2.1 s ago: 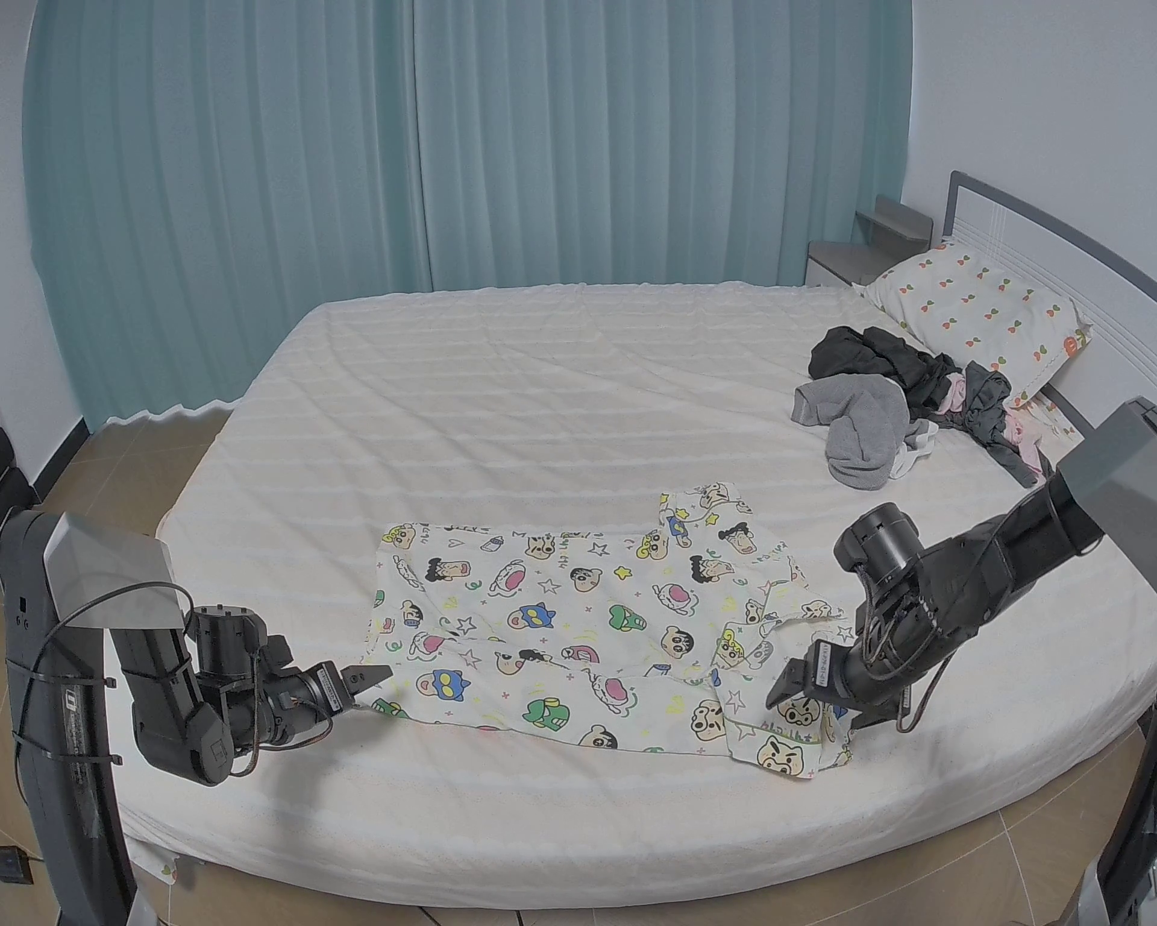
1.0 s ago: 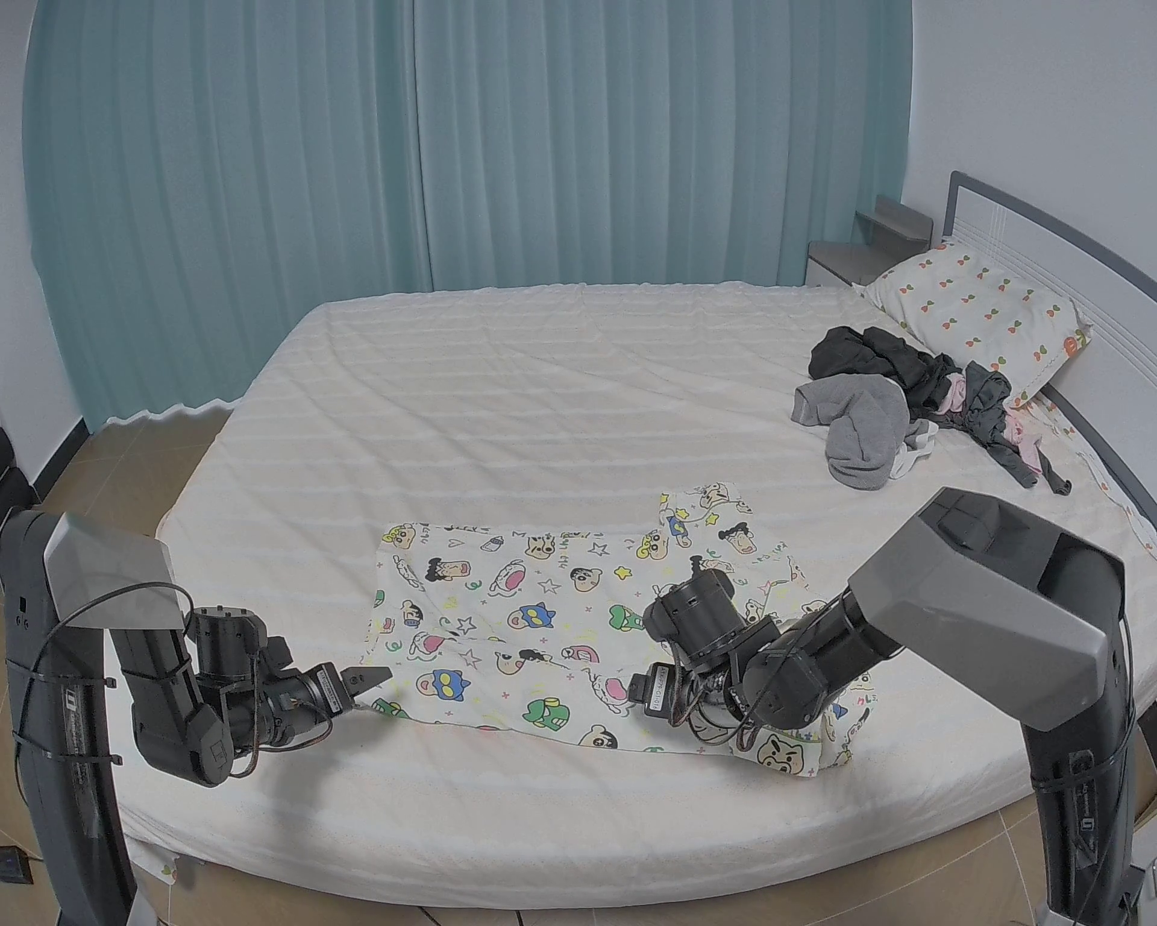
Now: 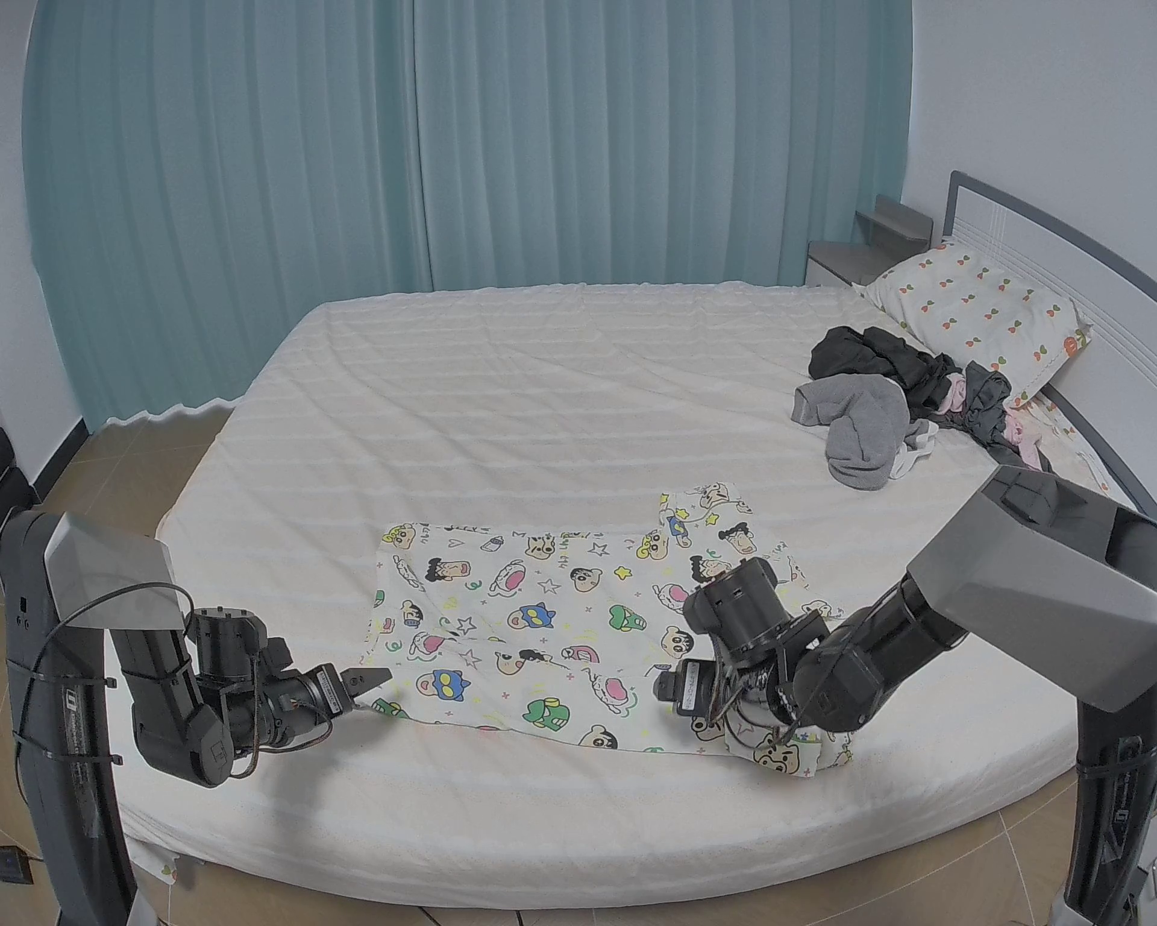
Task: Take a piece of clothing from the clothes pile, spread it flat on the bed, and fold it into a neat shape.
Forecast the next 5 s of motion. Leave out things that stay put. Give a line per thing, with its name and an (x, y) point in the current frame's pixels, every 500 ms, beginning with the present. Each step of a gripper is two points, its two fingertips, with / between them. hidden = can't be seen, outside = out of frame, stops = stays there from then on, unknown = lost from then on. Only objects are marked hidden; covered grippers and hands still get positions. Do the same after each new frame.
robot's right gripper: (657, 697)/(744, 706) (682, 725)/(765, 736) (701, 708)/(781, 724) (786, 695)/(856, 687) (772, 697)/(829, 680) (783, 710)/(807, 702) (798, 688)/(801, 687) (798, 670)/(801, 669) (780, 657)/(831, 652) (778, 684)/(823, 676) (800, 682)/(802, 682)

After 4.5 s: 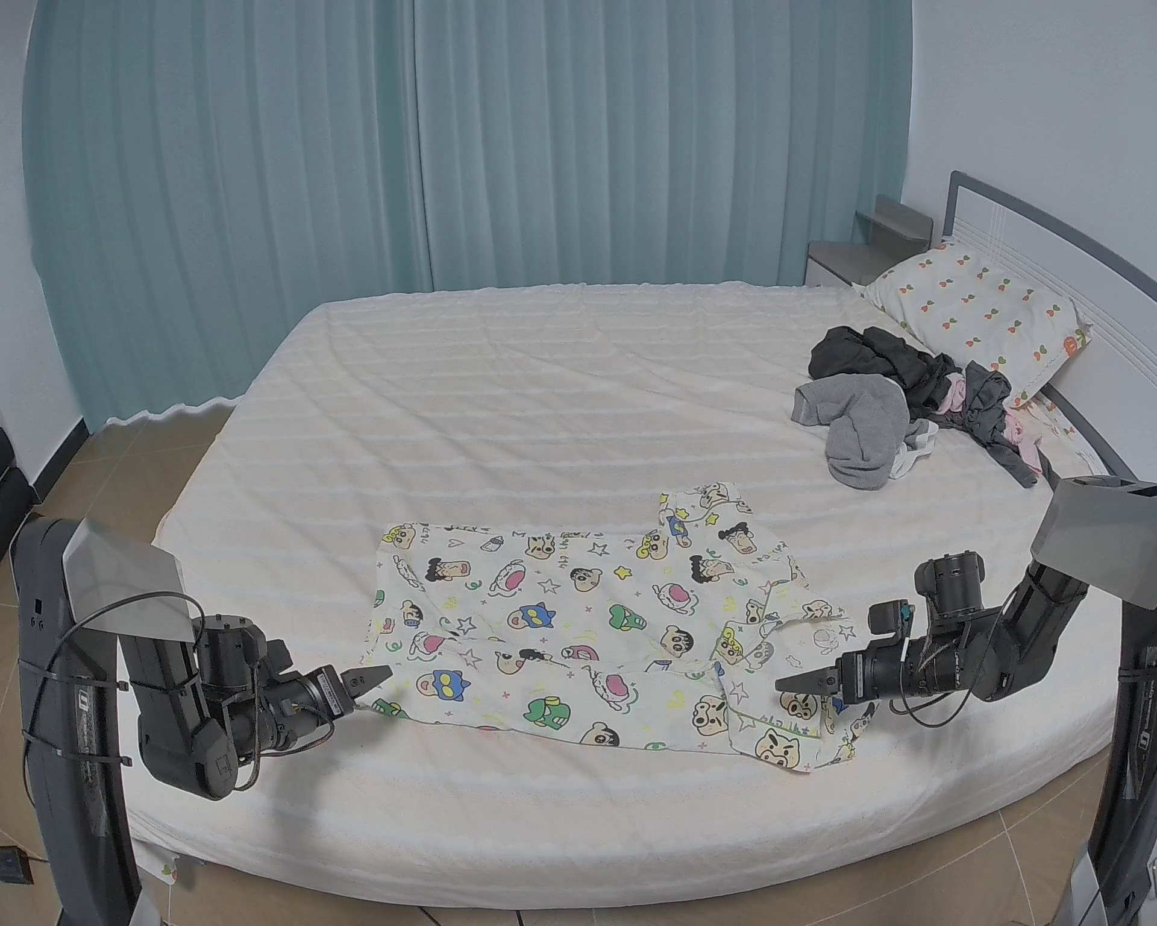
robot's left gripper: (335, 696)/(386, 671) (335, 696)/(386, 671) (335, 696)/(386, 672) (335, 696)/(385, 670) (334, 687)/(382, 657) (334, 680)/(382, 650) (347, 670)/(401, 656) (363, 642)/(418, 642) (367, 663)/(422, 665) (384, 674)/(397, 674) (379, 699)/(382, 699)
robot's right gripper: (778, 684)/(823, 676) (800, 682)/(802, 682) (804, 642)/(806, 642) (814, 630)/(816, 630) (821, 631)/(823, 631) (821, 637)/(823, 637) (786, 646)/(837, 643) stops

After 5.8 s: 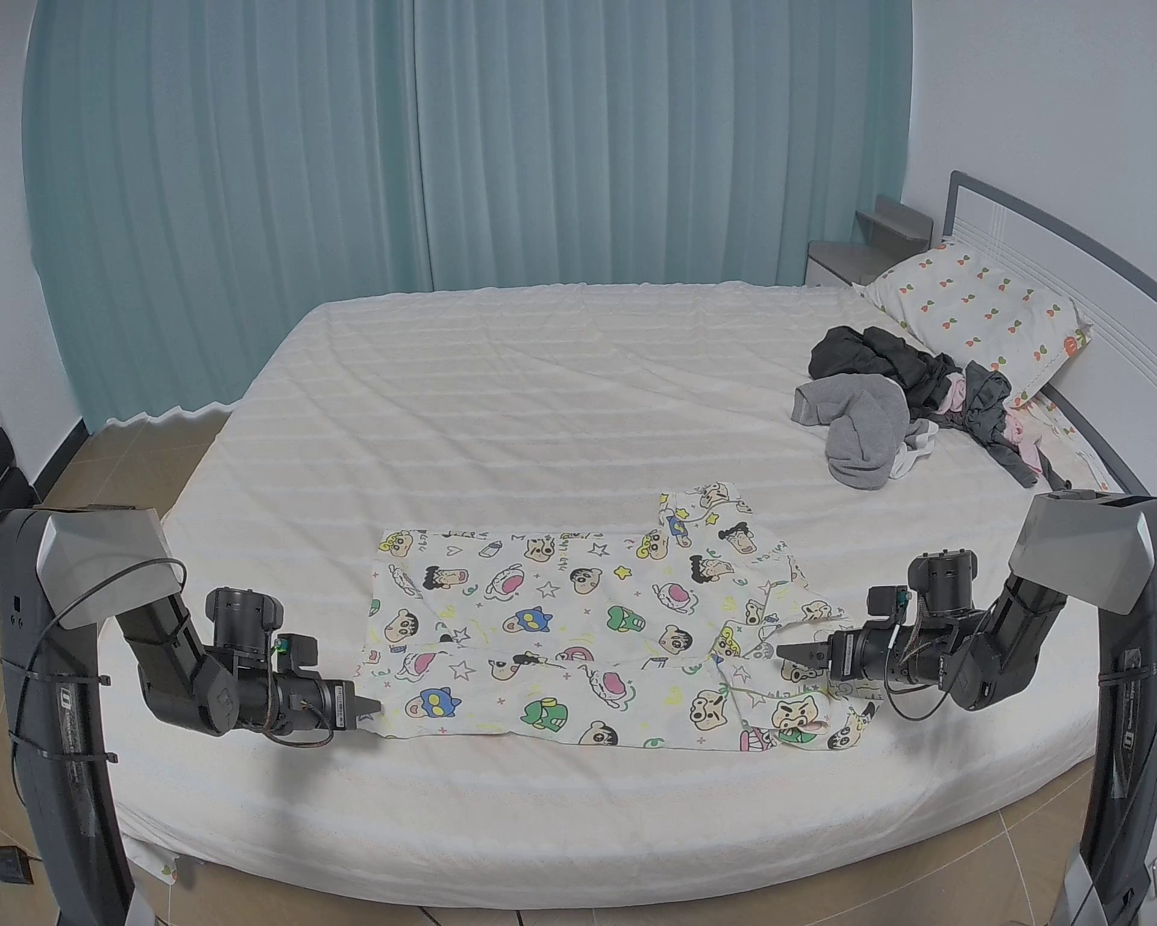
white cartoon-print shirt: (613, 635) (614, 654) (614, 673) (618, 723) stops
robot's left gripper: (359, 706)/(383, 707) (339, 693)/(391, 668) (343, 691)/(394, 666) (340, 672)/(391, 649) (342, 626)/(397, 606) (355, 628)/(410, 611) (356, 630)/(410, 614) (357, 637)/(411, 620) (385, 628)/(389, 627) (384, 601)/(386, 599) (382, 605)/(384, 604)
robot's right gripper: (779, 648)/(831, 642) (784, 619)/(834, 623) (785, 606)/(835, 612) (785, 605)/(835, 611) (784, 609)/(834, 614) (781, 612)/(831, 617) (780, 611)/(830, 617) (777, 611)/(827, 617) (773, 609)/(824, 616) (756, 608)/(809, 619) (744, 606)/(787, 620)

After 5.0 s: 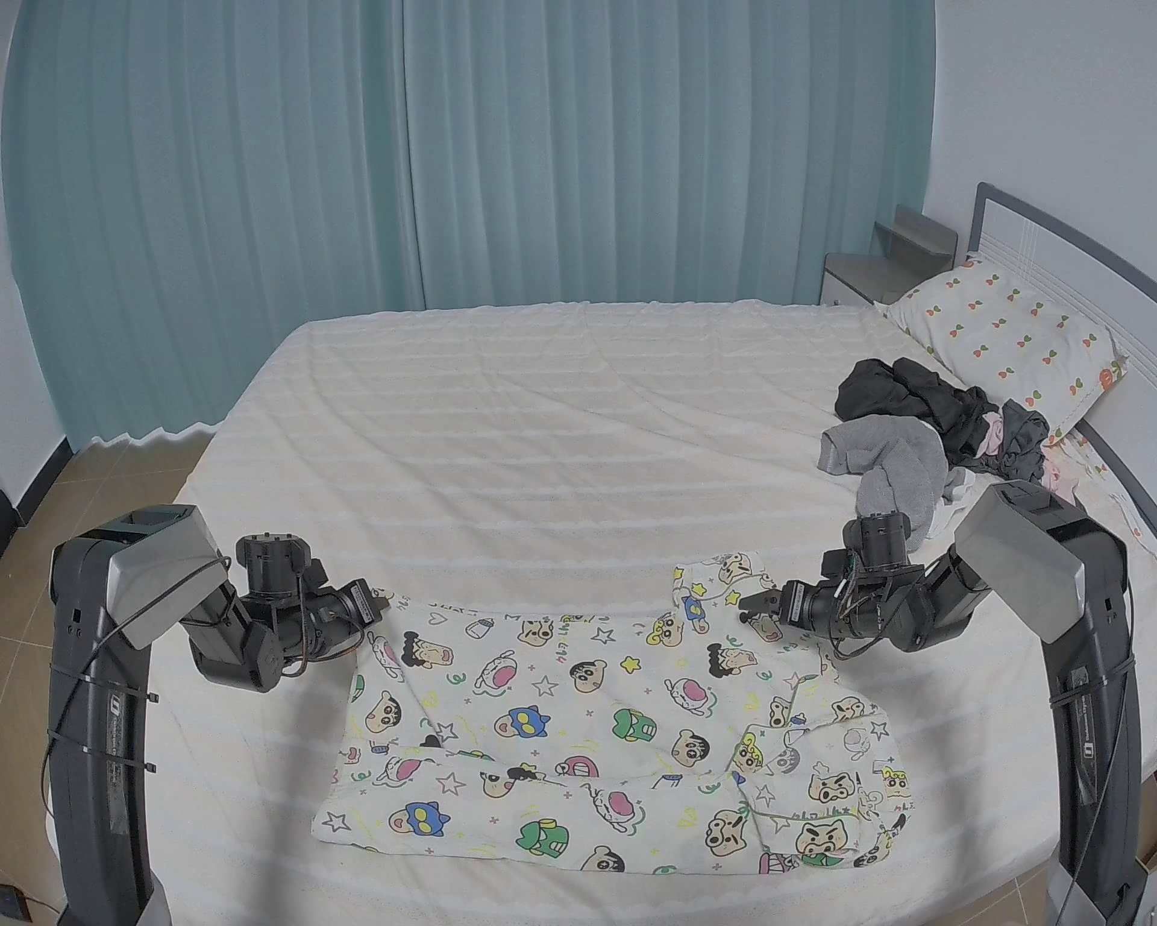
white cartoon-print shirt: (618, 731) (618, 731) (618, 731) (618, 731) (618, 731) (618, 728) (617, 736) (621, 758) (622, 768) (622, 773) (622, 778)
robot's left gripper: (382, 605)/(384, 604) (382, 604)/(384, 603) (378, 598)/(380, 597) (381, 600)/(383, 599) (377, 592)/(379, 591) (372, 584)/(374, 583) (369, 603)/(371, 602) (364, 656)/(366, 656) (364, 706)/(366, 706) (364, 725)/(367, 725) (328, 727)/(390, 730)
robot's right gripper: (744, 606)/(787, 620) (764, 602)/(766, 604) (777, 599)/(779, 600) (778, 599)/(780, 600) (782, 586)/(784, 587) (790, 579)/(792, 580) (801, 609)/(803, 610) (810, 674)/(813, 673) (820, 723)/(822, 722) (821, 753)/(824, 752) (806, 762)/(858, 733)

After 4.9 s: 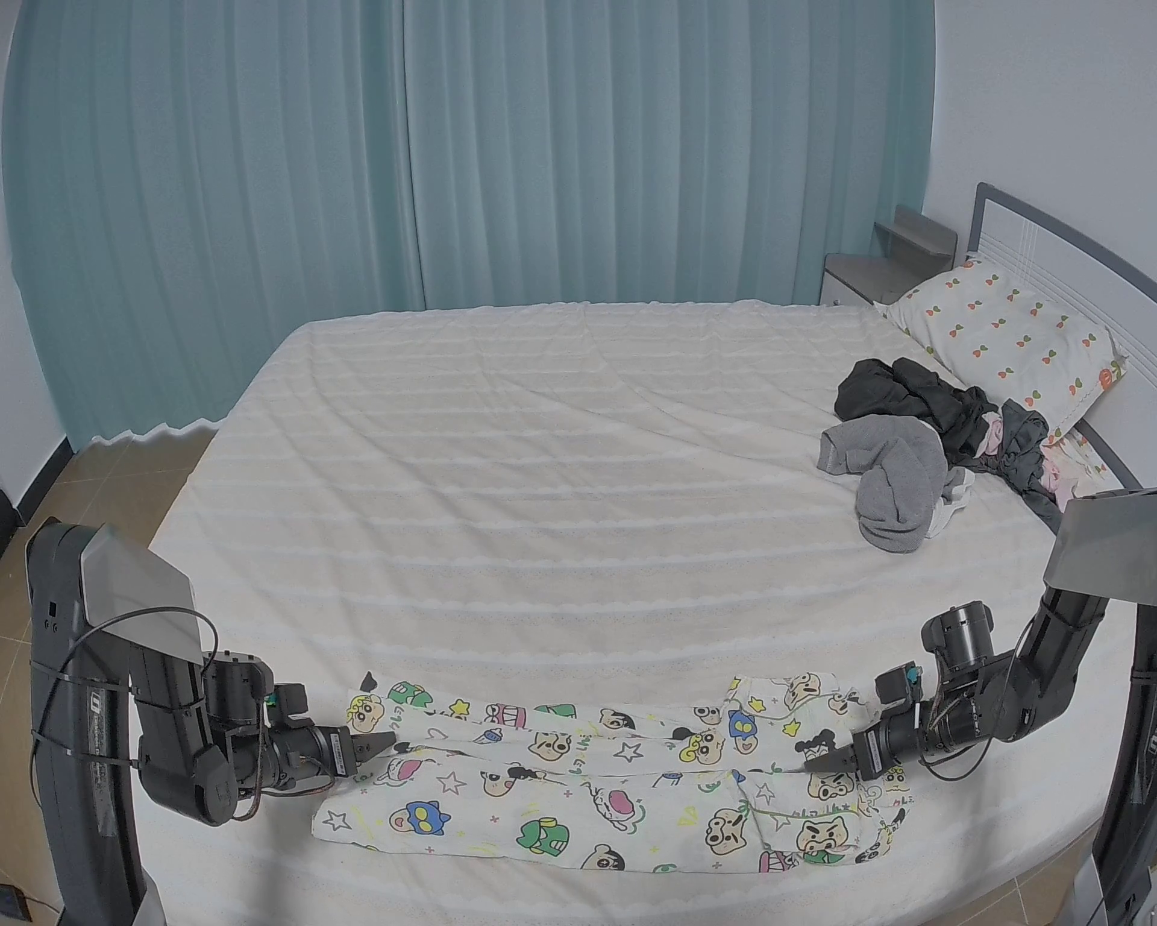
robot's left gripper: (335, 732)/(393, 735) (301, 741)/(354, 720) (303, 724)/(337, 677) stops
robot's right gripper: (805, 763)/(847, 740) (838, 732)/(891, 709) (752, 669)/(807, 675) (759, 713)/(825, 717) (783, 728)/(854, 731) (771, 688)/(842, 696) (762, 707)/(831, 715) (785, 672)/(851, 685) (797, 684)/(824, 689) (812, 691)/(816, 692) (779, 684)/(845, 693)

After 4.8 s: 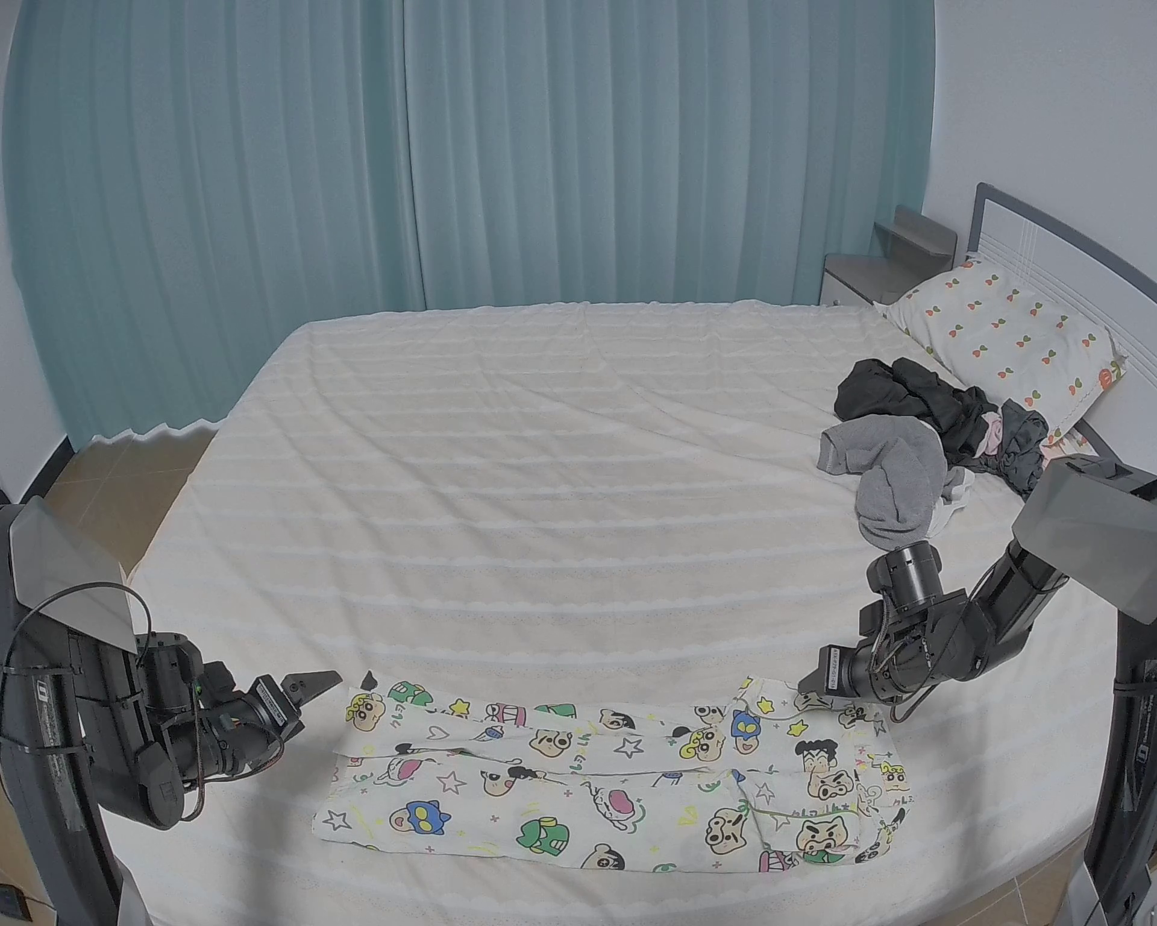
robot's left gripper: (301, 724)/(336, 679) (301, 724)/(337, 679) (301, 724)/(337, 679) (301, 724)/(337, 679) (304, 719)/(349, 689) (337, 704)/(385, 674) (352, 677)/(400, 646) (360, 690)/(412, 669) (385, 672)/(387, 671) (382, 605)/(384, 604) (388, 587)/(390, 586)
robot's right gripper: (794, 686)/(837, 692) (795, 694)/(820, 697) (816, 701)/(819, 702) (810, 697)/(855, 698) (789, 661)/(856, 671) (777, 656)/(841, 671) stops

